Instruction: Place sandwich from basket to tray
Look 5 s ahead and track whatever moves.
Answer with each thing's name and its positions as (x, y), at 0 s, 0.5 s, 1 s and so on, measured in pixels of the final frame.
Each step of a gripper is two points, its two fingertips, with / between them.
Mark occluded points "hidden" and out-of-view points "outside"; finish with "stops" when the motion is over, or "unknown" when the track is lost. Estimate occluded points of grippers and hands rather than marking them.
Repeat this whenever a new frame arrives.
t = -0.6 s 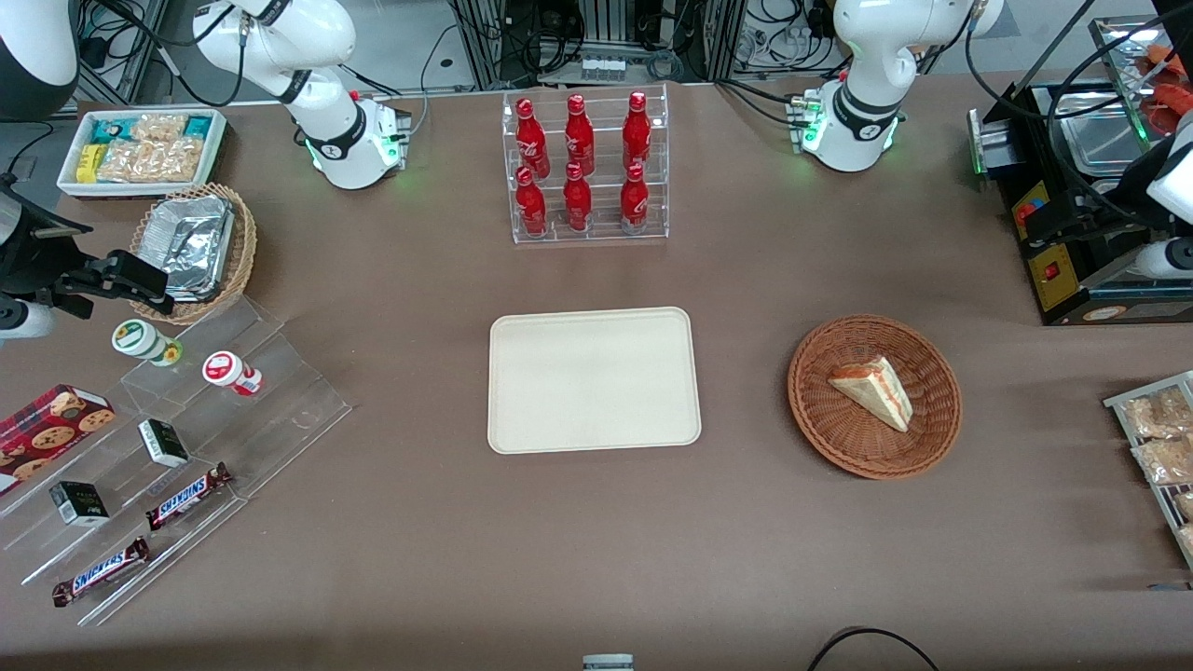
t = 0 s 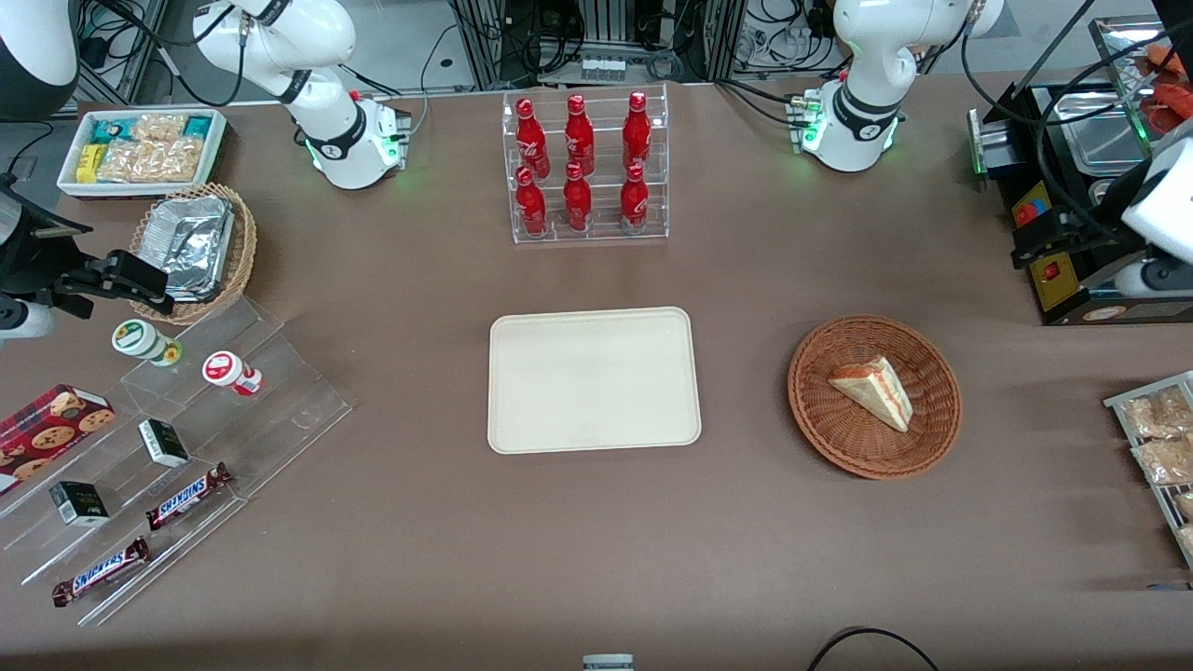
triangular sandwich: (874, 391) (874, 391) (874, 391) (874, 391) (874, 391) (874, 391) (874, 391) (879, 391) (881, 391) (805, 385) (719, 374)
gripper: (1019, 261)/(1099, 257) (957, 330)/(1023, 316) (908, 375)/(953, 344) (881, 382)/(920, 349) (872, 393)/(906, 358) (866, 392)/(899, 356) (861, 394)/(892, 360) (866, 387)/(878, 373) (887, 379)/(898, 368) (781, 363)/(796, 355) (661, 350)/(677, 345)

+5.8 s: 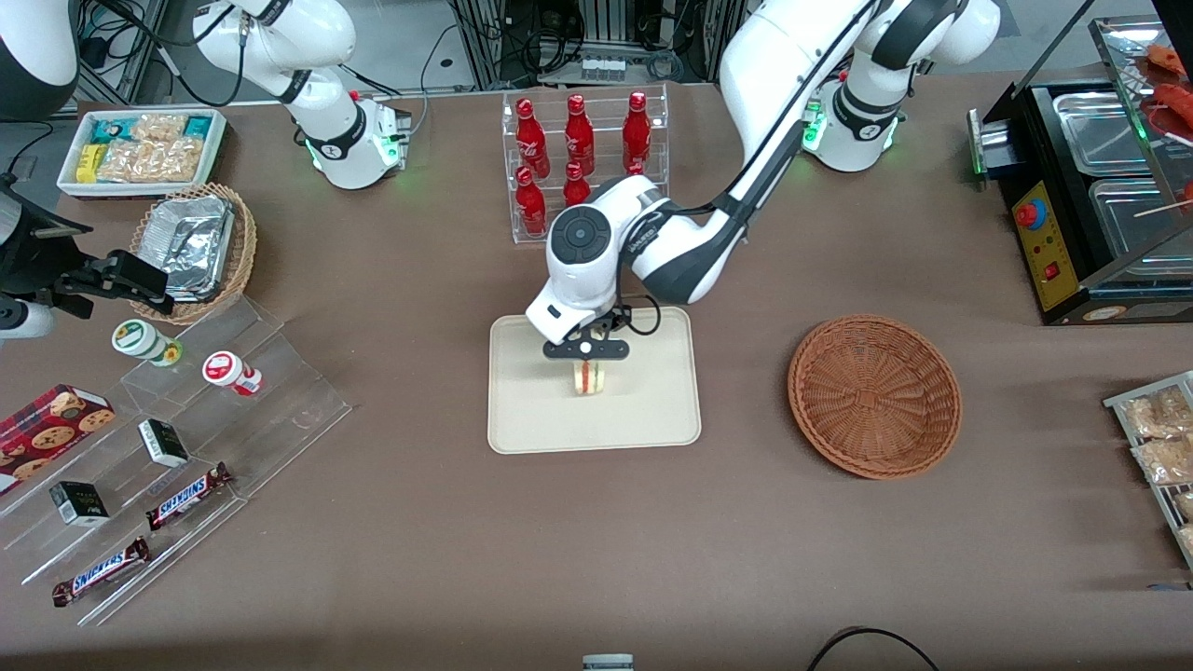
gripper: (581, 334)/(598, 334) (587, 343)/(604, 344) (587, 354)/(604, 354) (580, 359)/(604, 359) (563, 358)/(613, 357) (603, 361)/(659, 354) (712, 377)/(773, 354) (854, 370)/(923, 350) (983, 325)/(1054, 312) (1000, 285)/(1071, 273) (1022, 266)/(1098, 260)

